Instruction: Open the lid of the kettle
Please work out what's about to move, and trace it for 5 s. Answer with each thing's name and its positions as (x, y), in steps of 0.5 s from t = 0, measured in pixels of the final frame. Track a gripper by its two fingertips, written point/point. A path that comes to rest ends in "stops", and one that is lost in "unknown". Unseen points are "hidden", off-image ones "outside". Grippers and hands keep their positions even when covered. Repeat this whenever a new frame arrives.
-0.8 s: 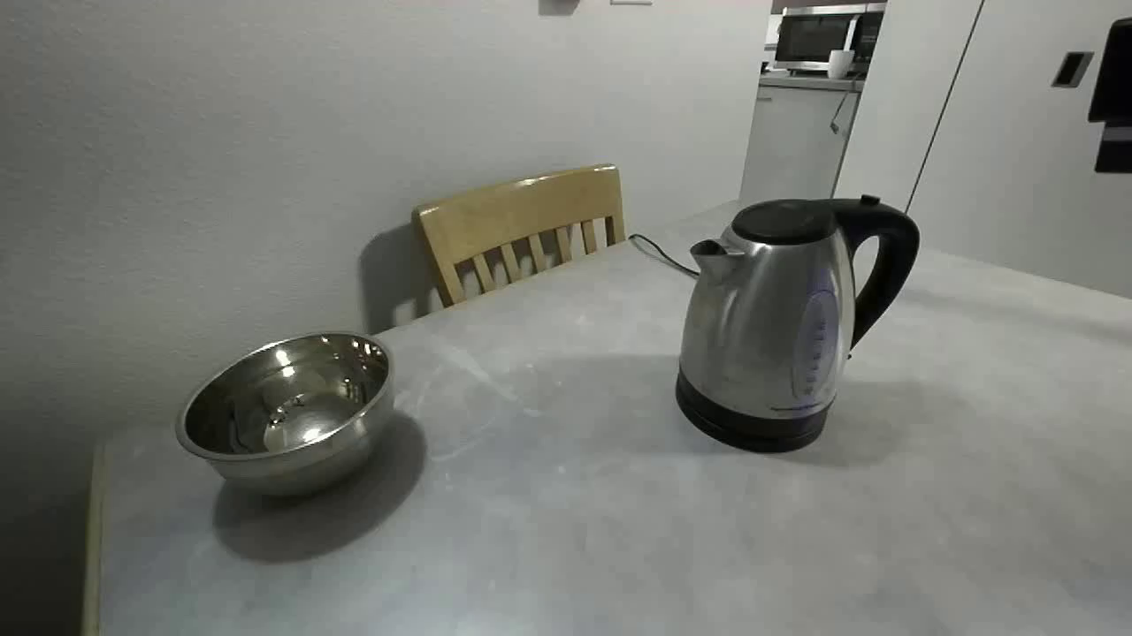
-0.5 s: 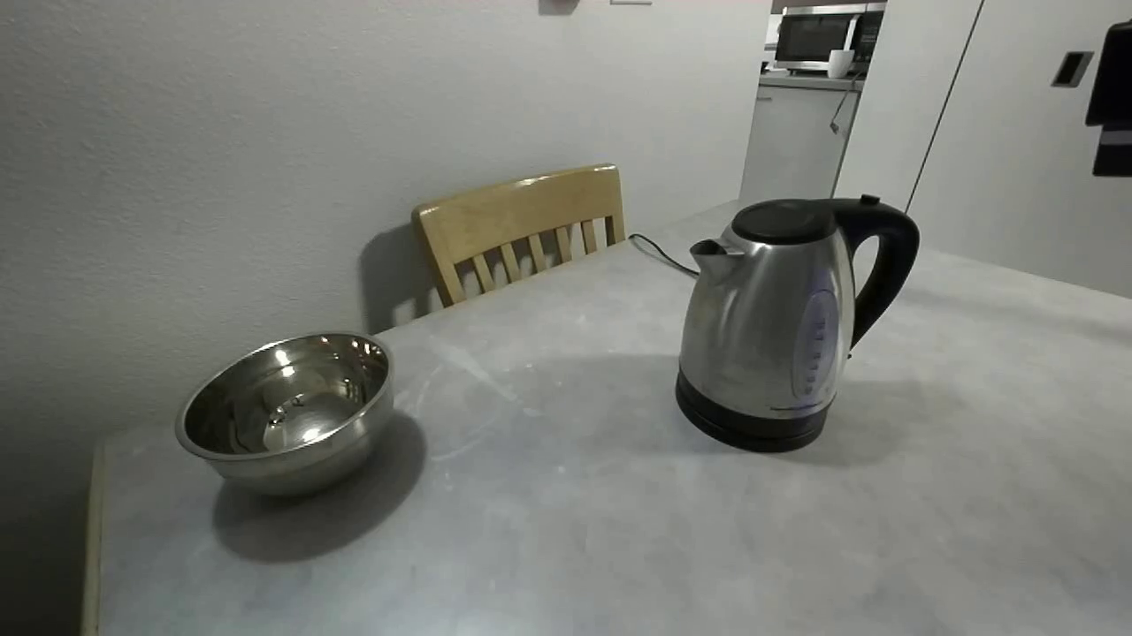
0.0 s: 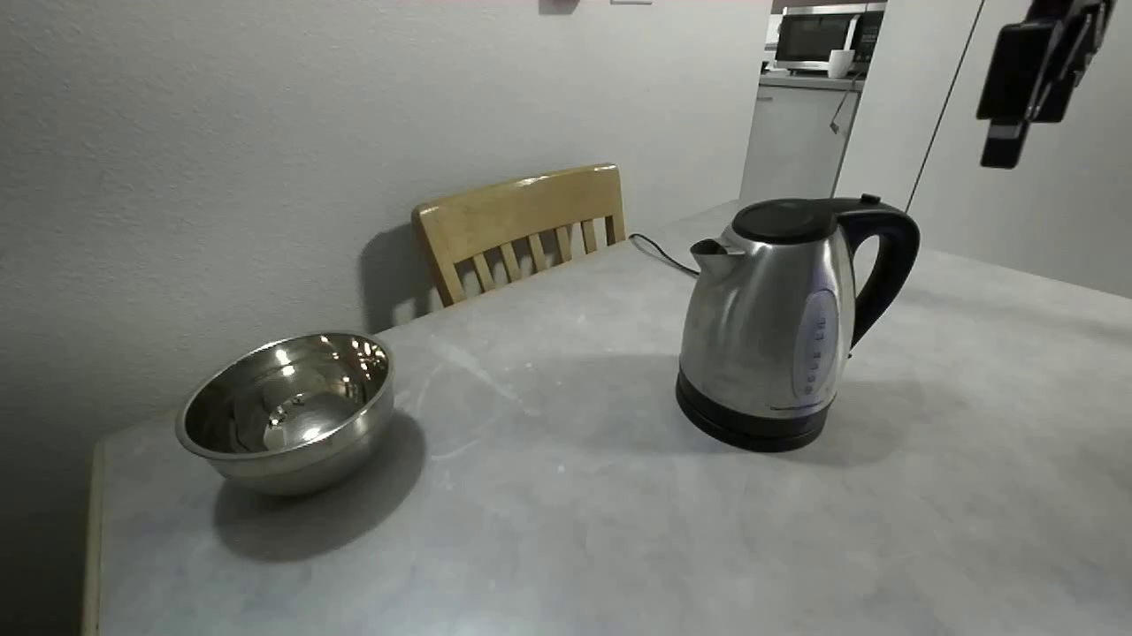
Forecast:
black kettle lid: (785, 221) (785, 221) (785, 221) (785, 221) (785, 221) (785, 221) (795, 208) (809, 188) (817, 176) stops
gripper: (1038, 120)/(999, 162) (932, 108)/(895, 142) (854, 152)/(839, 165) (828, 187)/(828, 187) (864, 189)/(864, 189) (870, 181)/(869, 182) (868, 196)/(868, 196) (864, 197)/(863, 197) (860, 186)/(859, 187) (886, 114)/(885, 114) (897, 93)/(896, 93)

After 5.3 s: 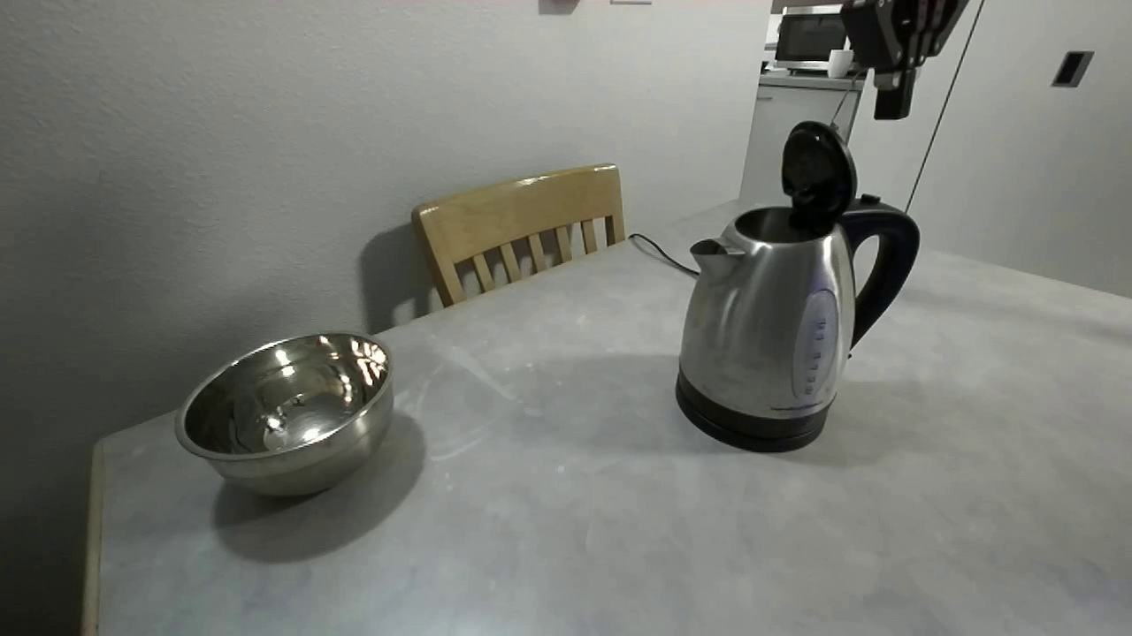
gripper: (888, 117)/(887, 117) (888, 164)/(887, 164) (882, 196)/(881, 196) (877, 202)/(876, 202) (879, 197)/(879, 197) (913, 147)/(913, 147) (948, 93)/(948, 93) (958, 82)/(951, 86) (959, 81)/(950, 86) (964, 74)/(946, 83) (968, 43)/(927, 59)

